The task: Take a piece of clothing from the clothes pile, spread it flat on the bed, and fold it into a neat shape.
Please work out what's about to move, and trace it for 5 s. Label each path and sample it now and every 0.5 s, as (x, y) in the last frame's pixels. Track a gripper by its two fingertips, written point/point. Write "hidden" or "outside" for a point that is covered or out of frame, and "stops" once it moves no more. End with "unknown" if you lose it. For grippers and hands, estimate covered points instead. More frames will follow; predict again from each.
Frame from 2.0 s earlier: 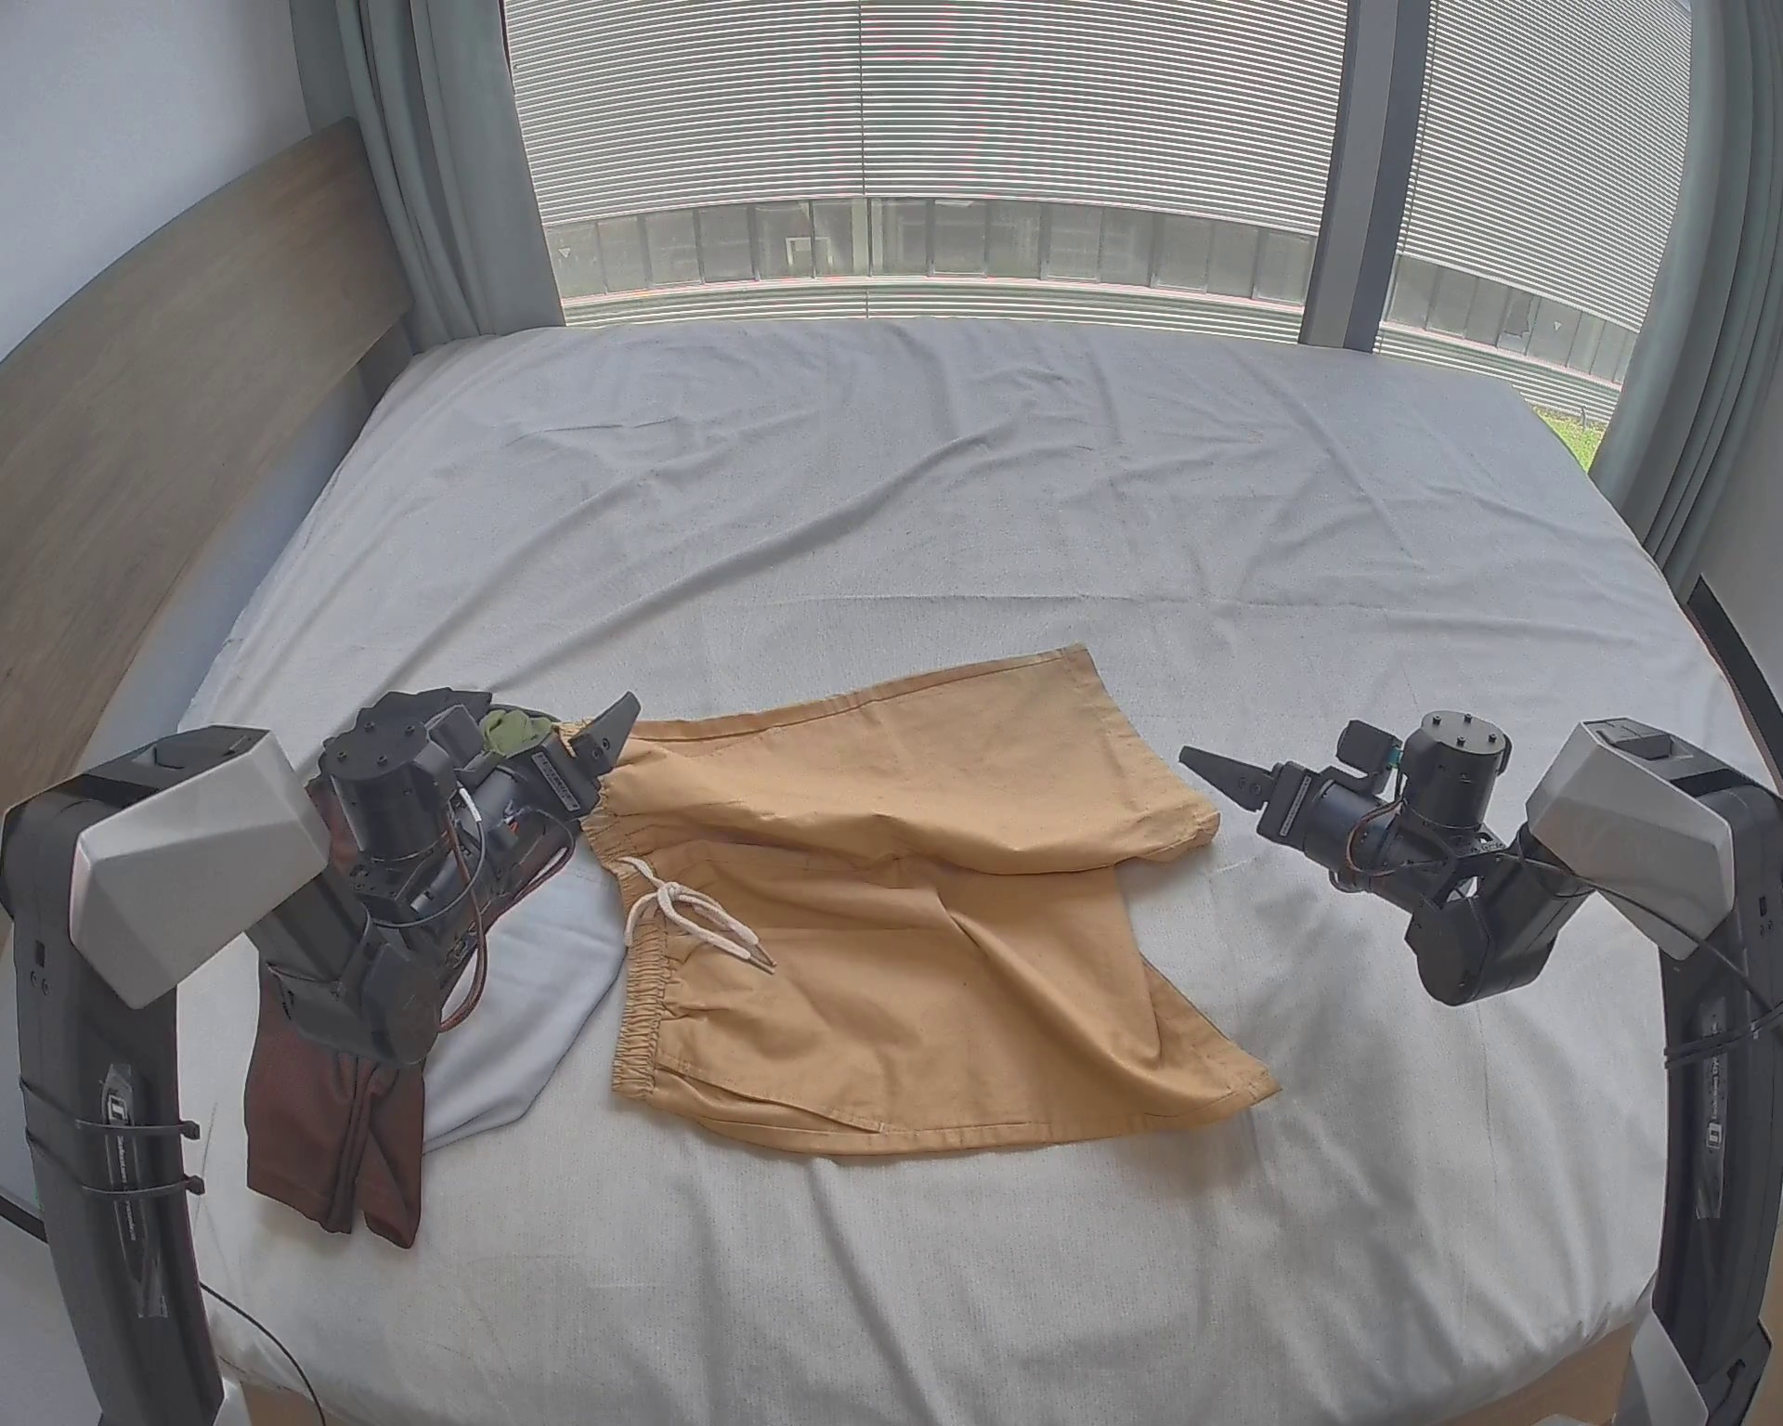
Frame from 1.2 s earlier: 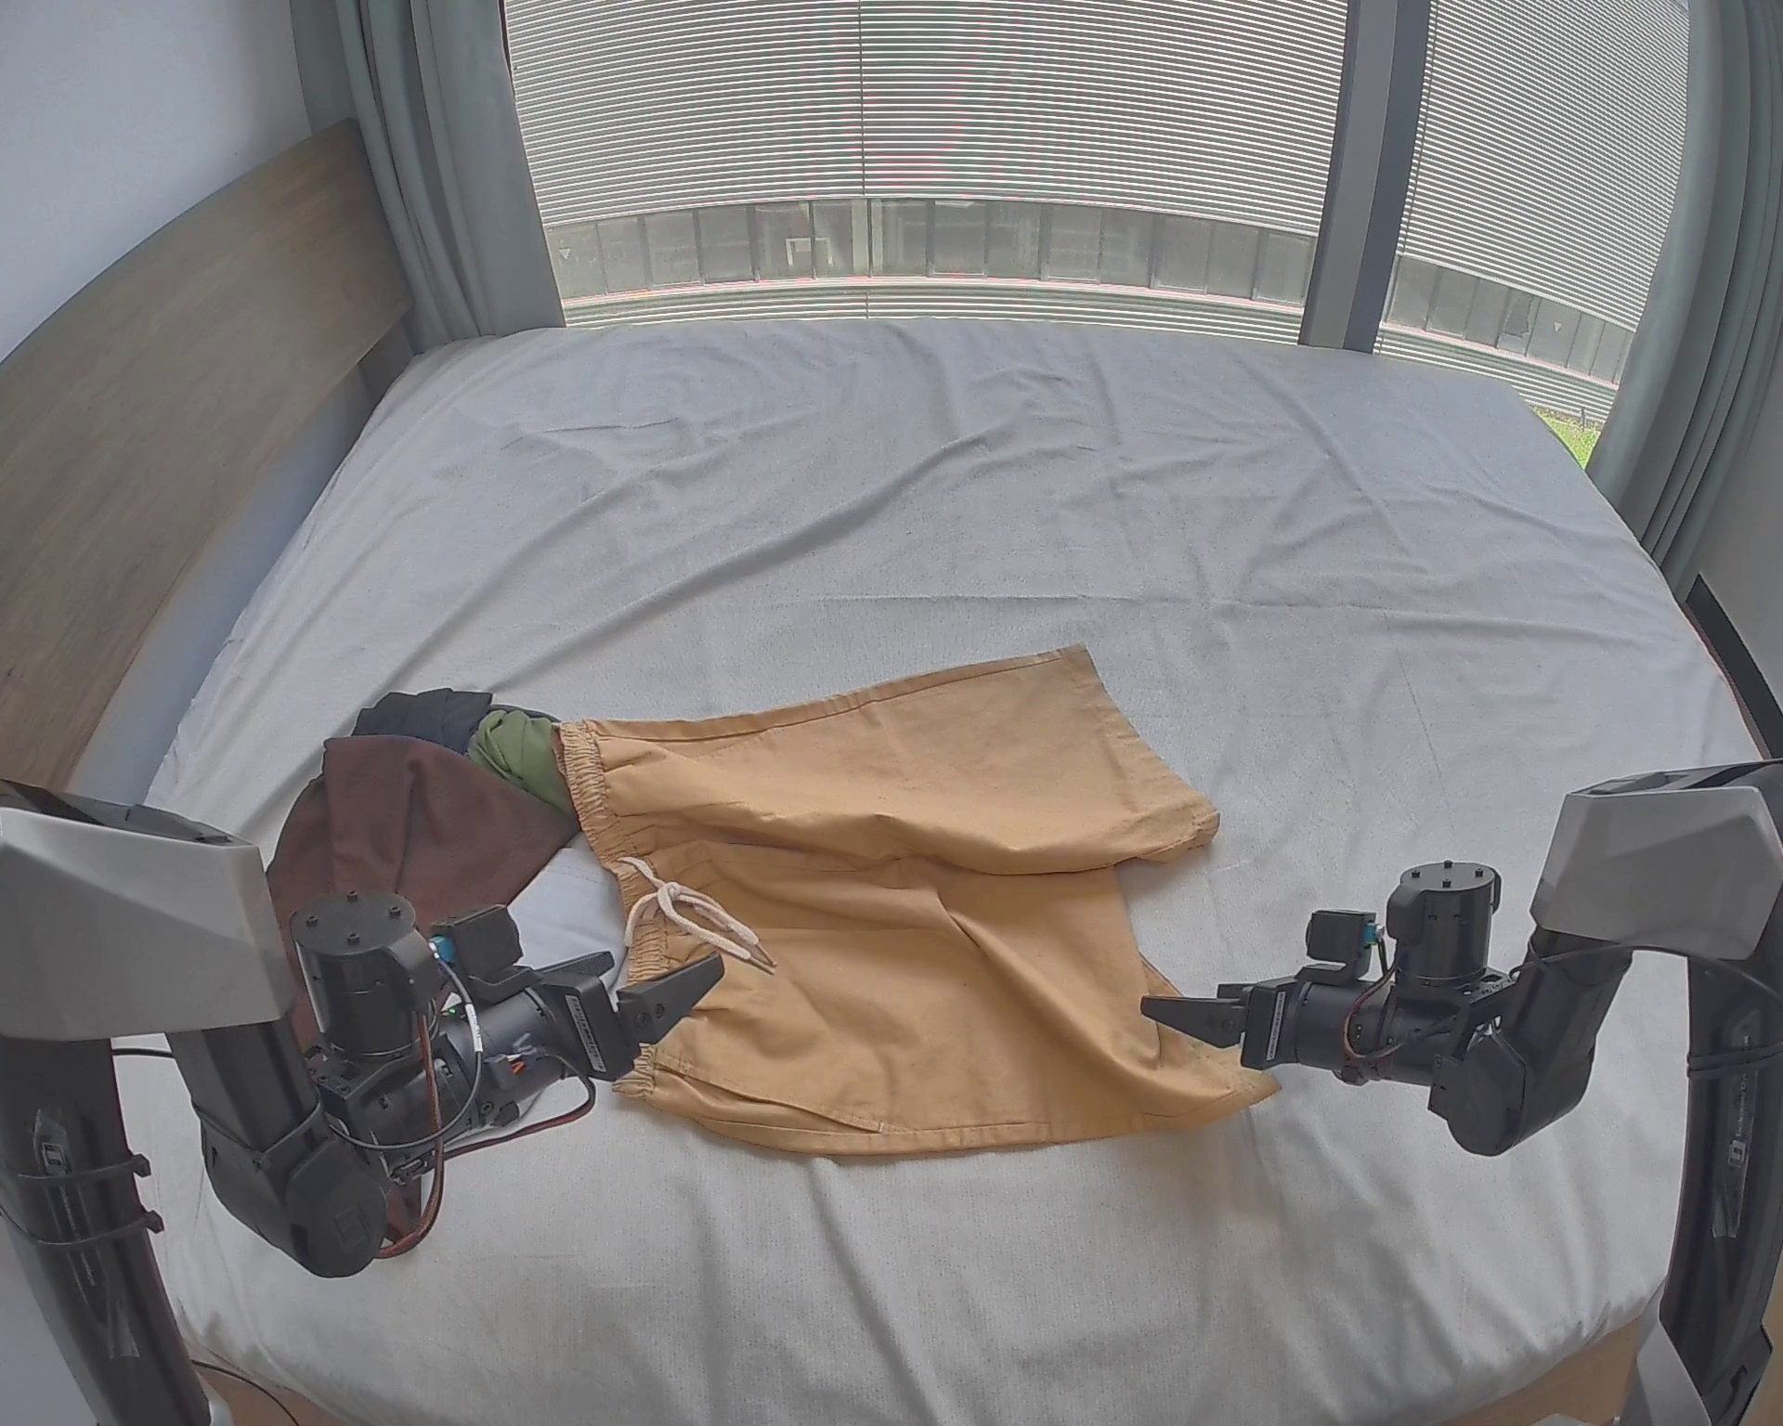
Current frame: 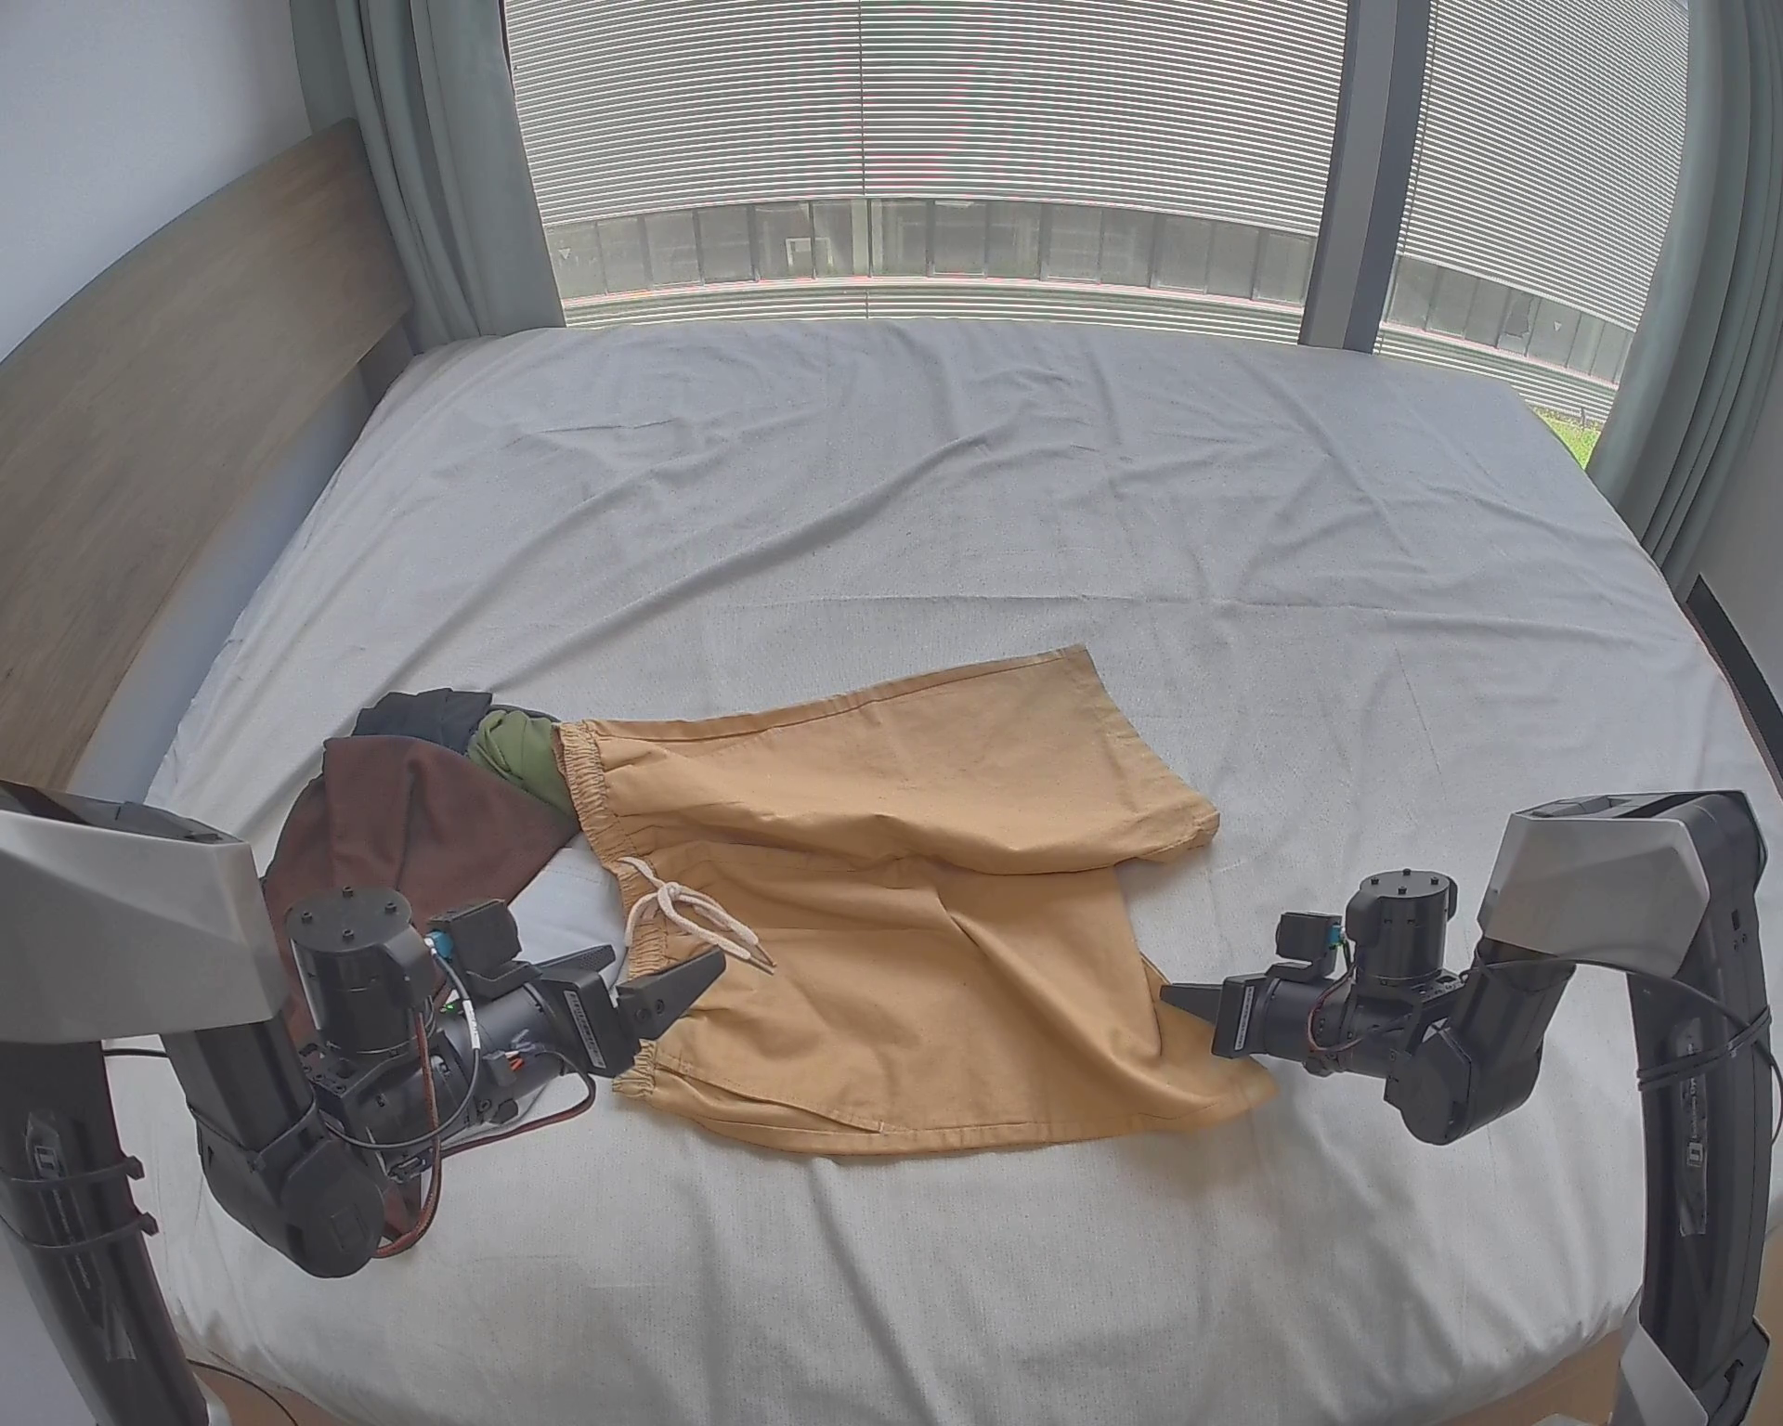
robot's left gripper: (611, 948)/(716, 954) (617, 957)/(722, 964) (619, 967)/(724, 974) (620, 976)/(725, 982) (623, 974)/(728, 981) (626, 974)/(732, 982) (627, 974)/(732, 982) (627, 975)/(732, 983) (627, 973)/(732, 980) (629, 972)/(734, 981) (619, 986)/(724, 993)
robot's right gripper: (1166, 983)/(1169, 983) (1206, 960)/(1209, 960) (1256, 957)/(1260, 957) (1274, 980)/(1278, 980) (1245, 925)/(1270, 926) (1192, 902)/(1269, 905) (1177, 912)/(1232, 915) (1203, 920)/(1207, 920) (1232, 909)/(1235, 909) (1267, 902)/(1270, 903) (1270, 907)/(1277, 908)

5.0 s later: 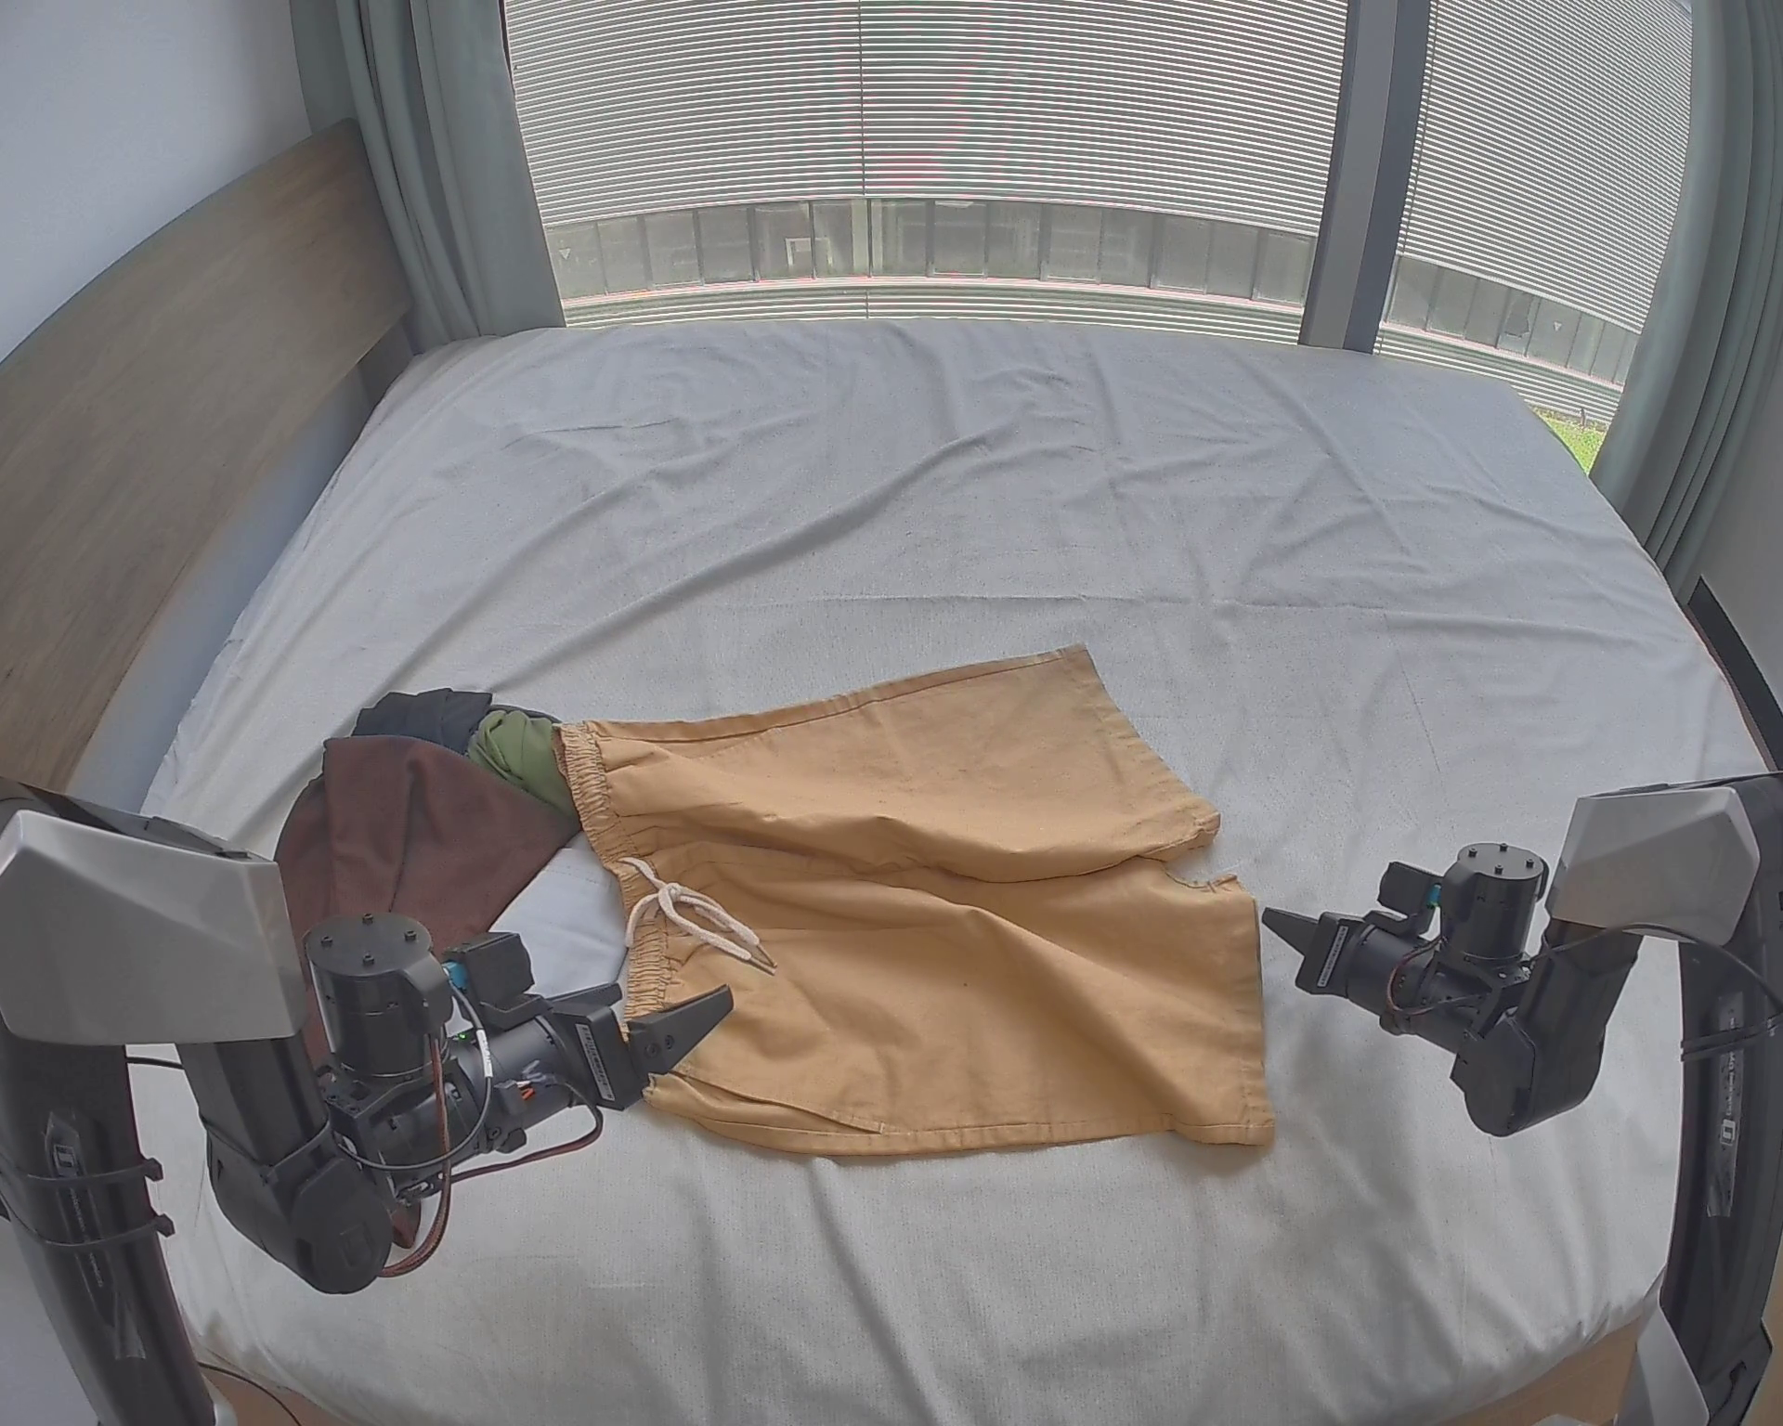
robot's left gripper: (619, 986)/(724, 993) (557, 1066)/(661, 1069) (574, 1105)/(673, 1101) (593, 1078)/(688, 1065) (604, 1071)/(698, 1053) (649, 1069)/(655, 1068) (625, 1059)/(631, 1057) (607, 1044)/(613, 1042) stops
robot's right gripper: (1270, 907)/(1277, 908) (1241, 956)/(1319, 957) (1238, 952)/(1317, 951) (1241, 947)/(1320, 946) (1241, 945)/(1320, 944) (1242, 950)/(1321, 948) (1232, 1031)/(1313, 1023) (1213, 1102)/(1293, 1102) (1180, 1112)/(1255, 1132) (1184, 1091)/(1256, 1117) (1193, 1073)/(1264, 1100)

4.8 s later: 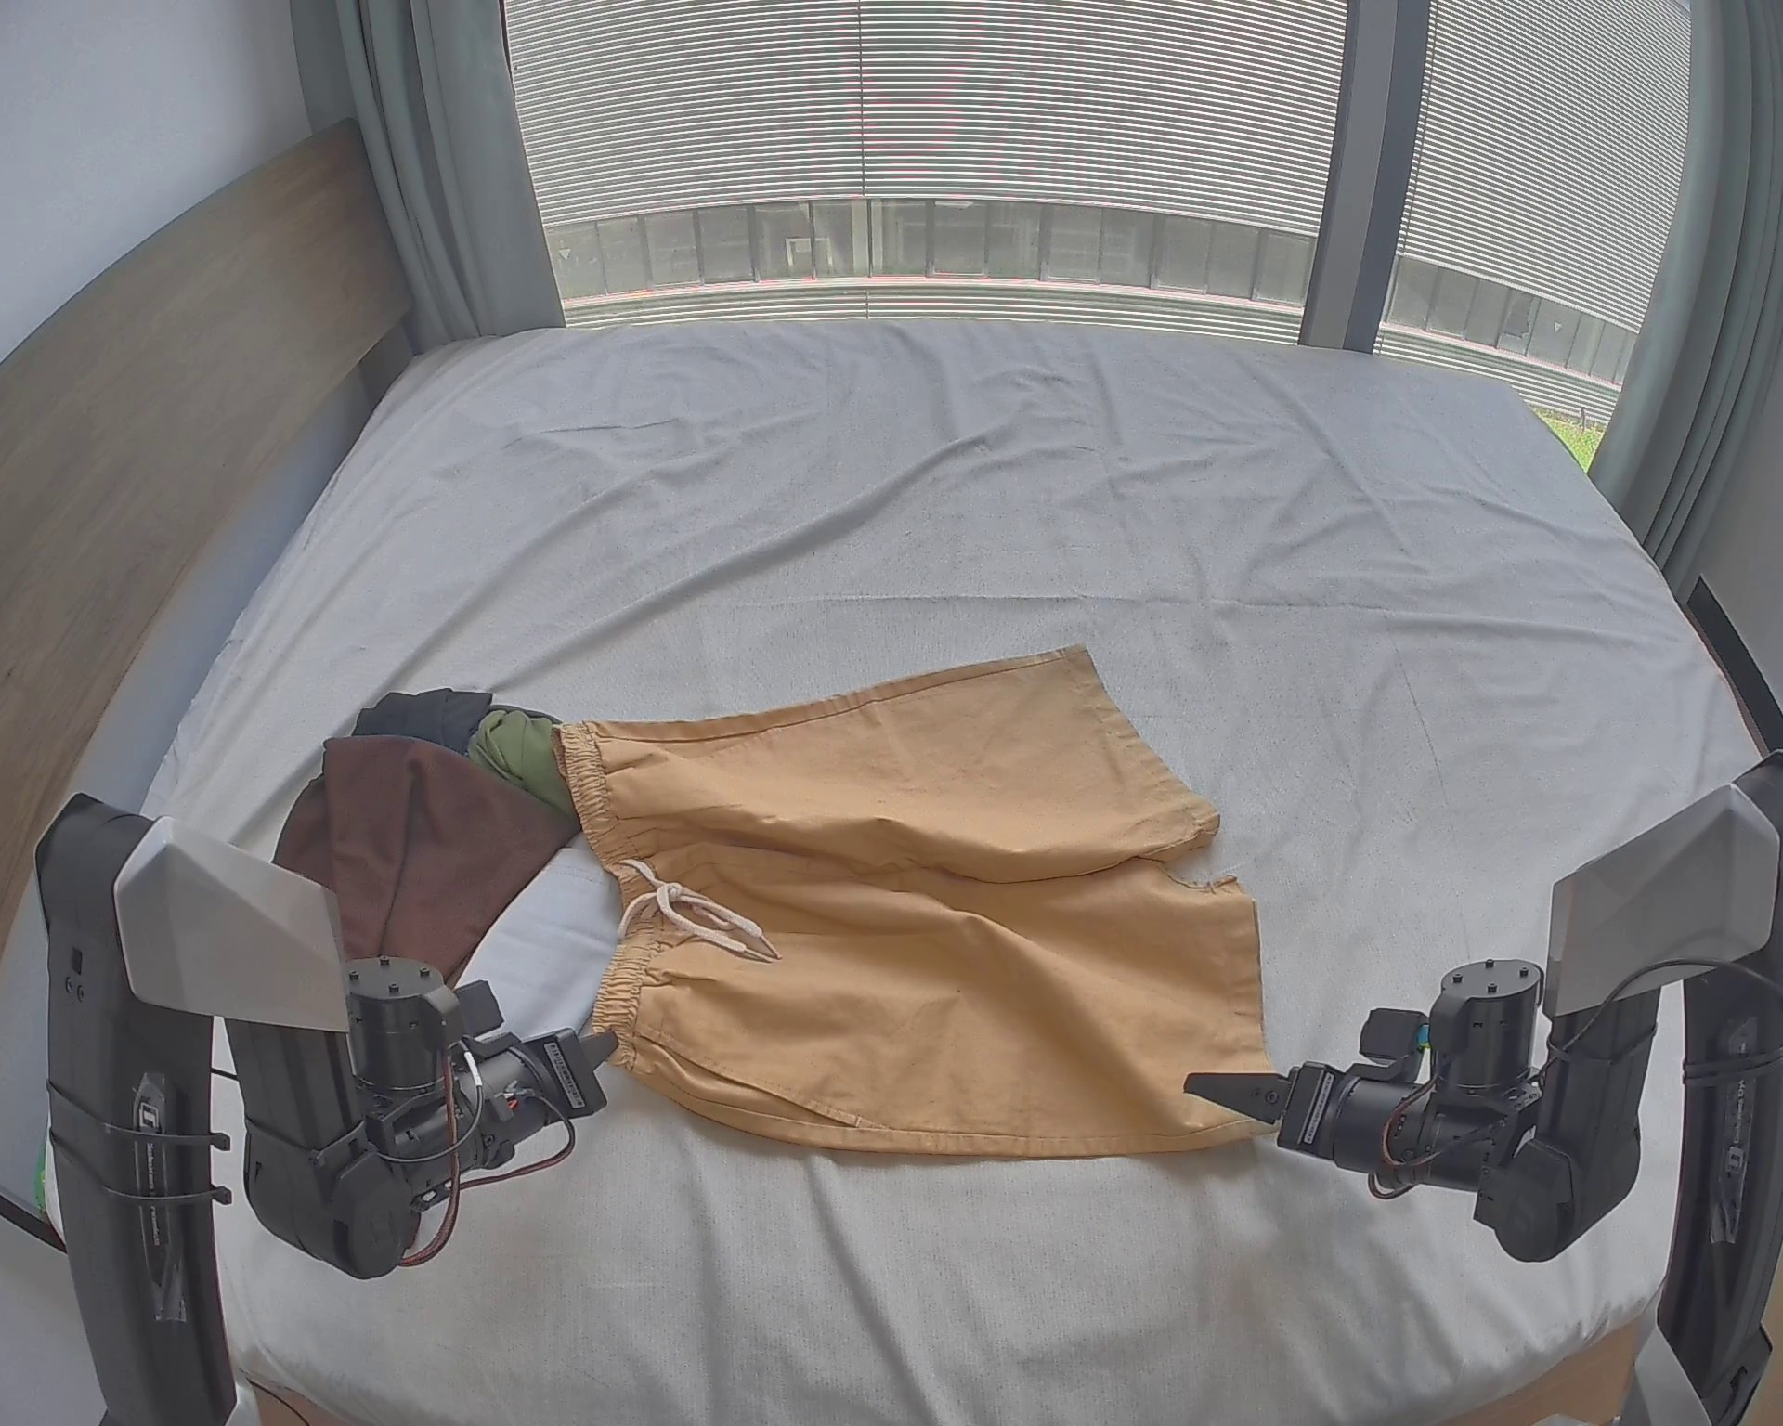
tan drawstring shorts: (925, 916) (925, 916) (925, 916) (925, 941) (927, 969) (931, 991) (929, 979) (925, 941) (919, 916) (919, 883) (929, 867)
robot's left gripper: (605, 1036)/(611, 1035) (606, 1037)/(612, 1036) (605, 1048)/(610, 1046) (603, 1090)/(609, 1088) (592, 1150)/(598, 1149) (581, 1192)/(587, 1192) (577, 1149)/(583, 1149) (589, 1025)/(595, 1024) (587, 979)/(592, 978) (581, 955)/(587, 953) (576, 933)/(582, 930)
robot's right gripper: (1192, 1076)/(1264, 1102) (1223, 1080)/(1244, 1088) (1234, 1092)/(1239, 1093) (1249, 1141)/(1254, 1141) (1267, 1173)/(1272, 1173) (1282, 1211)/(1287, 1210) (1283, 1163)/(1288, 1162) (1283, 1005)/(1287, 1005) (1279, 956)/(1284, 956) (1297, 847)/(1301, 848) (1292, 785)/(1297, 787)

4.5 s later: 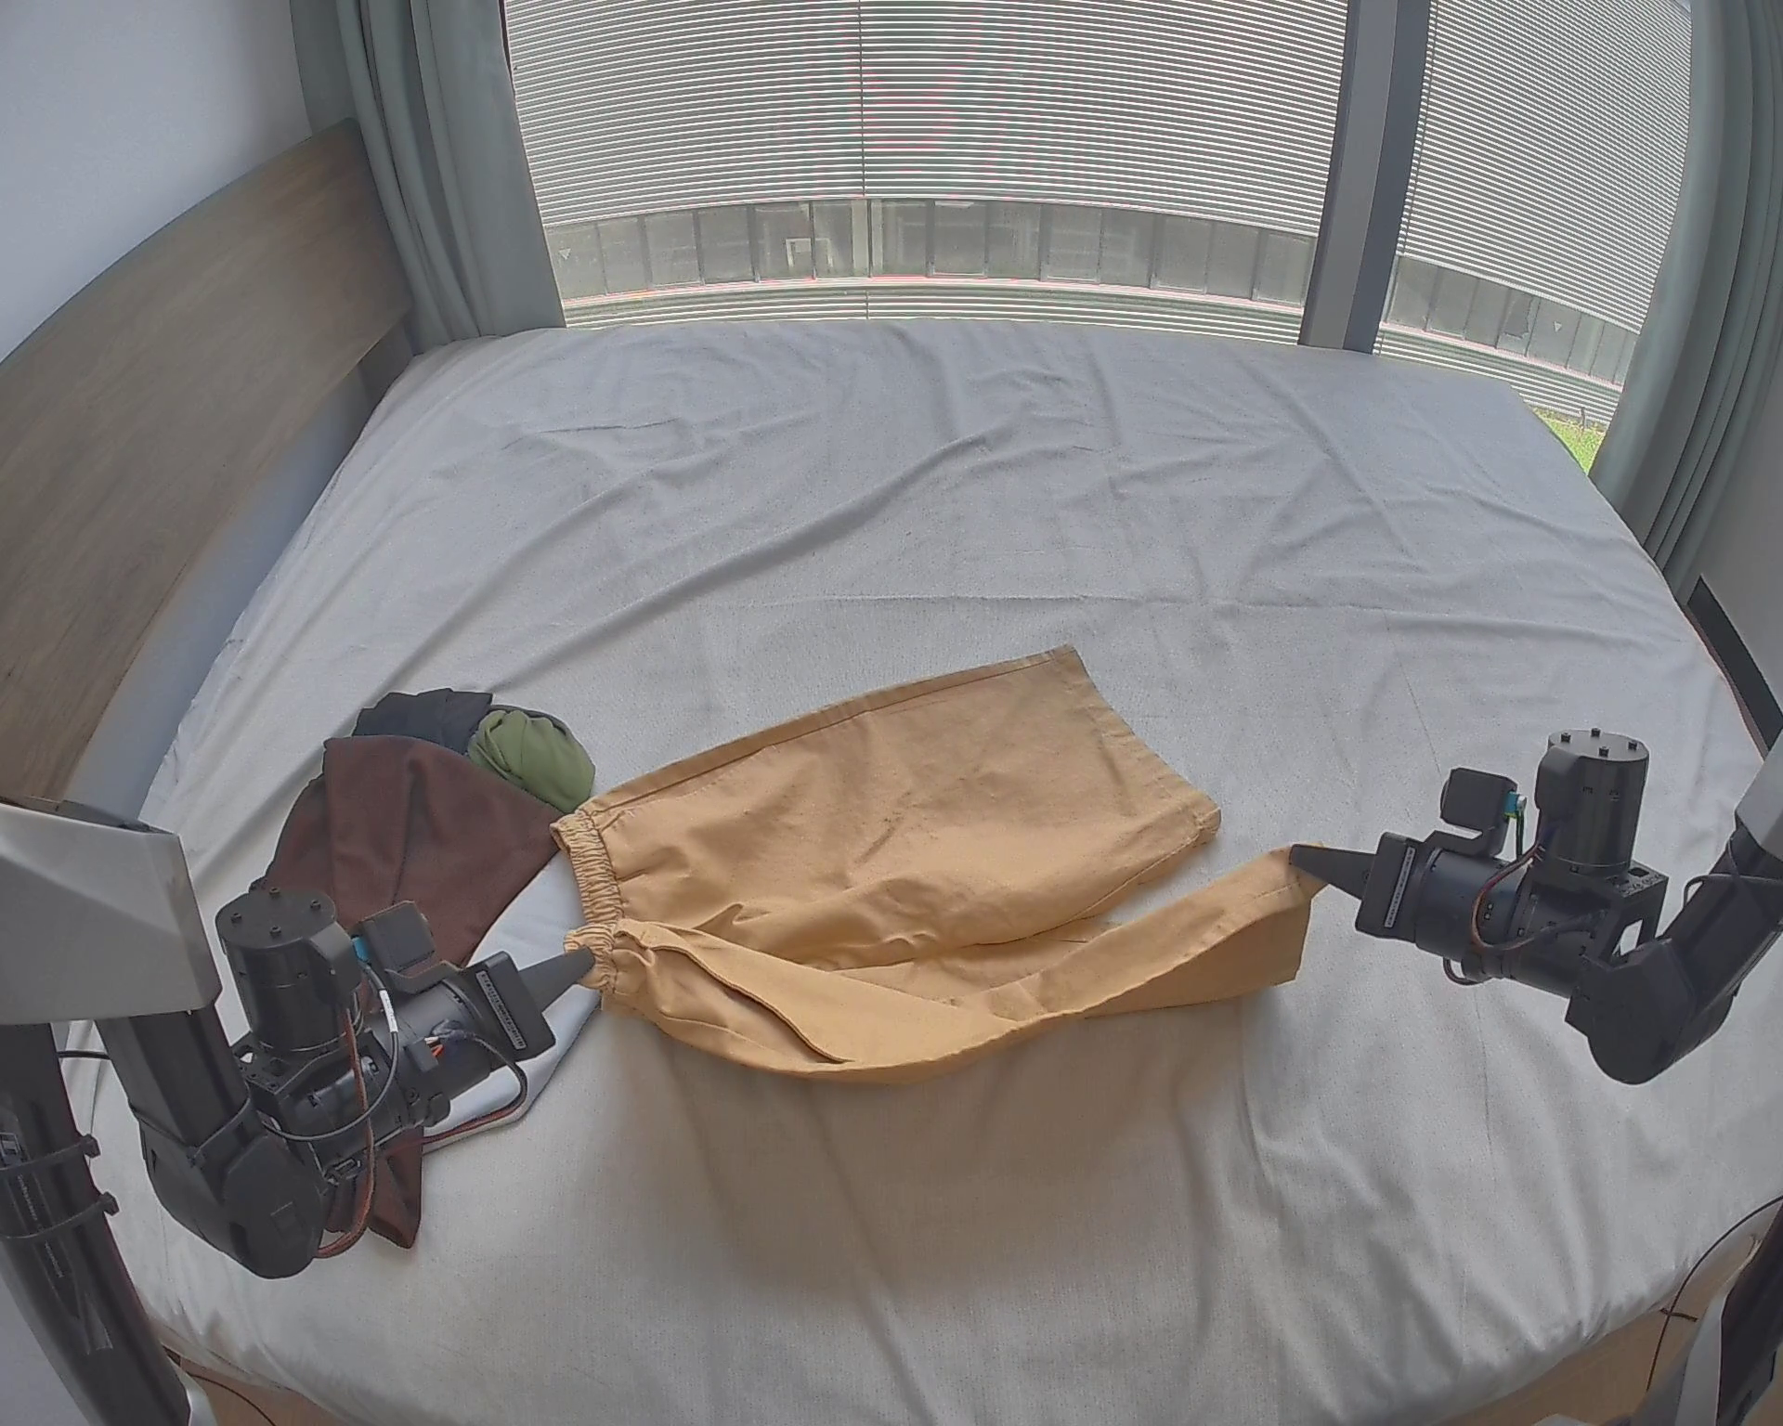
tan drawstring shorts: (919, 883) (929, 867) (939, 851) (945, 837) (937, 832) (926, 829) (915, 827) (910, 826) (890, 830) stops
robot's left gripper: (581, 955)/(587, 953) (576, 933)/(582, 930) (566, 910)/(572, 907) (556, 890)/(561, 886) (553, 883)/(558, 880) (534, 868)/(539, 864) (531, 860)/(536, 856) (532, 862)/(536, 858) (511, 861)/(539, 832) (476, 859)/(539, 789) (514, 868)/(585, 802)
robot's right gripper: (1297, 847)/(1301, 848) (1292, 785)/(1297, 787) (1275, 713)/(1280, 715) (1251, 654)/(1256, 657) (1220, 626)/(1225, 628) (1180, 621)/(1185, 623) (1163, 615)/(1168, 617) (1156, 615)/(1160, 617) (1128, 582)/(1175, 600) (1108, 604)/(1188, 635) (1114, 697)/(1197, 721)

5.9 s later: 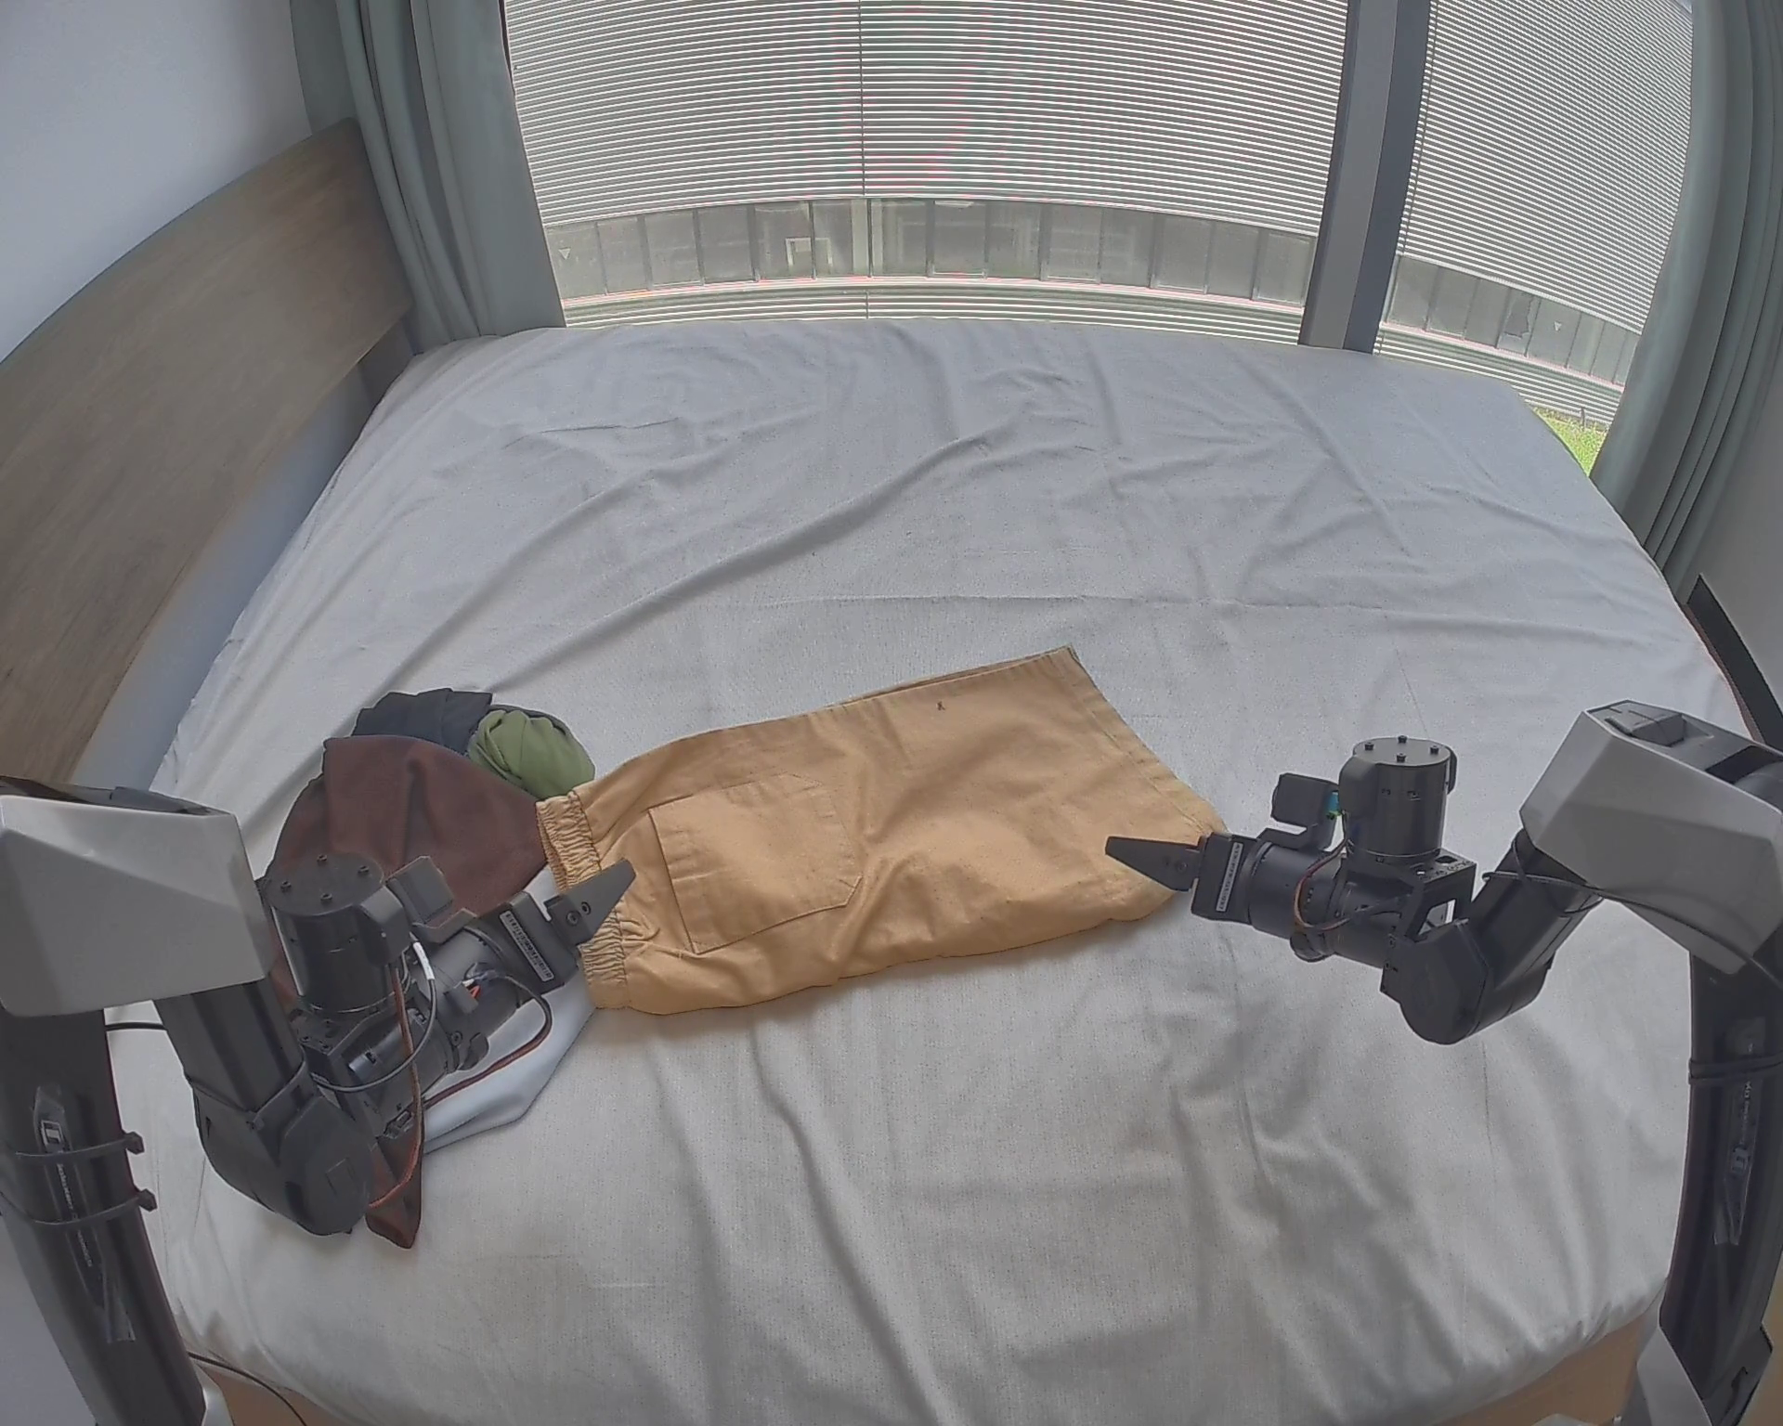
tan drawstring shorts: (880, 833) (880, 833) (880, 833) (880, 833) (880, 833) (880, 833) (883, 835) (903, 855) (958, 913) (1011, 971) (1042, 1009)
robot's right gripper: (1114, 835)/(1197, 848) (1101, 883)/(1183, 896) (1067, 895)/(1150, 912) (1022, 884)/(1106, 903) (1002, 857)/(1081, 884) (1003, 857)/(1078, 881) (1040, 889)/(1045, 891) (1062, 903)/(1069, 905) (1115, 985)/(1121, 985) (1177, 1075)/(1183, 1075) (1207, 1125)/(1213, 1124)

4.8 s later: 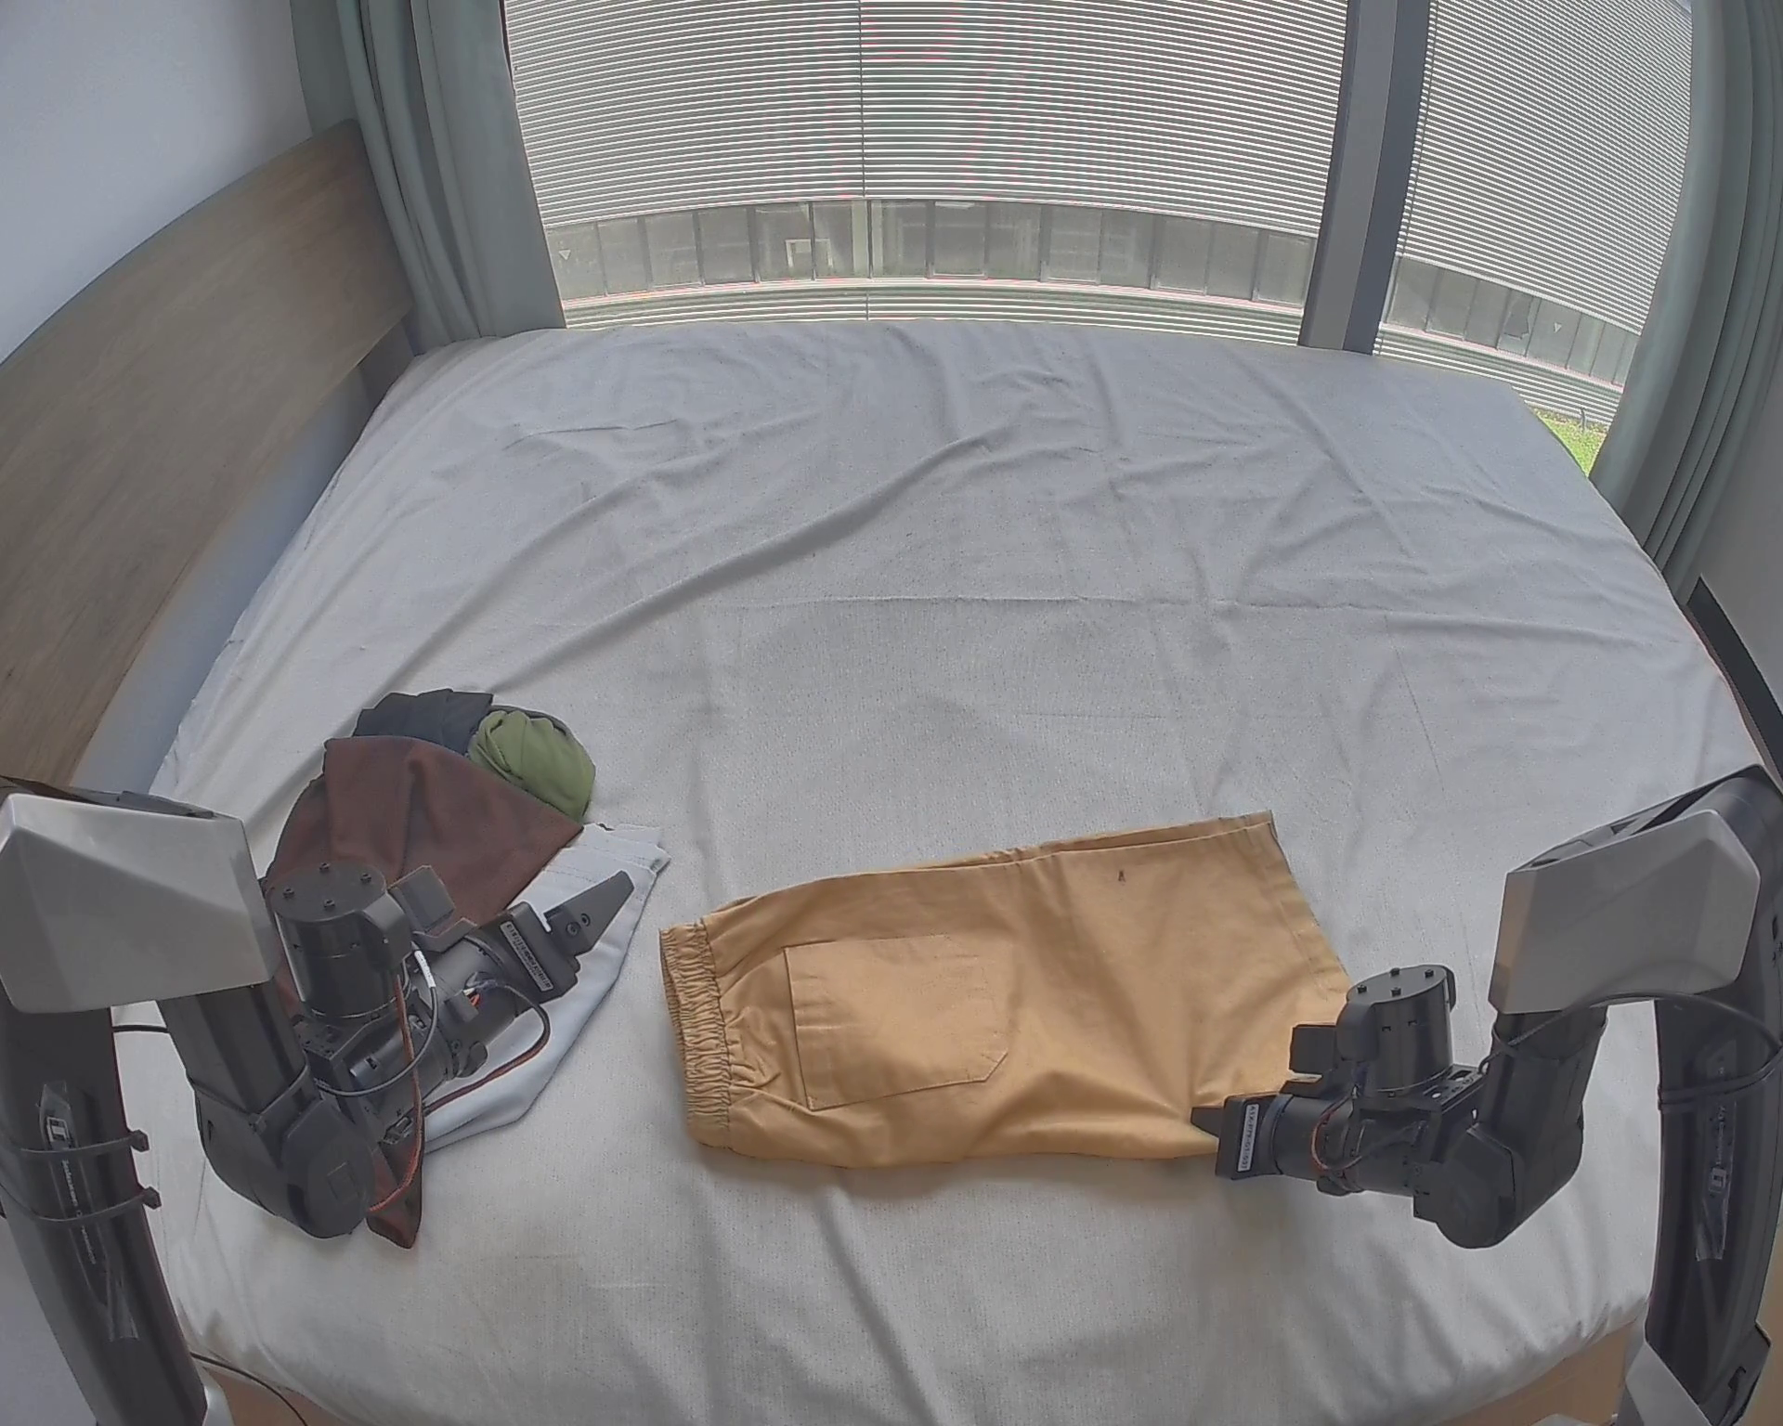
robot's left gripper: (533, 922)/(624, 880) (535, 923)/(625, 881) (551, 944)/(644, 905) (560, 963)/(655, 926) (588, 1027)/(686, 998) (616, 1032)/(717, 1007) (657, 1076)/(760, 1065) (678, 1111)/(777, 1088) (692, 1119)/(791, 1094) (716, 1119)/(818, 1096) (724, 1058)/(818, 1020)
robot's right gripper: (1197, 1106)/(1204, 1106) (1196, 1131)/(1225, 1128) (1137, 1210)/(1237, 1185) (1056, 1244)/(1151, 1200) (987, 1092)/(1076, 1056) (1046, 936)/(1130, 921) (1104, 877)/(1177, 873) stops

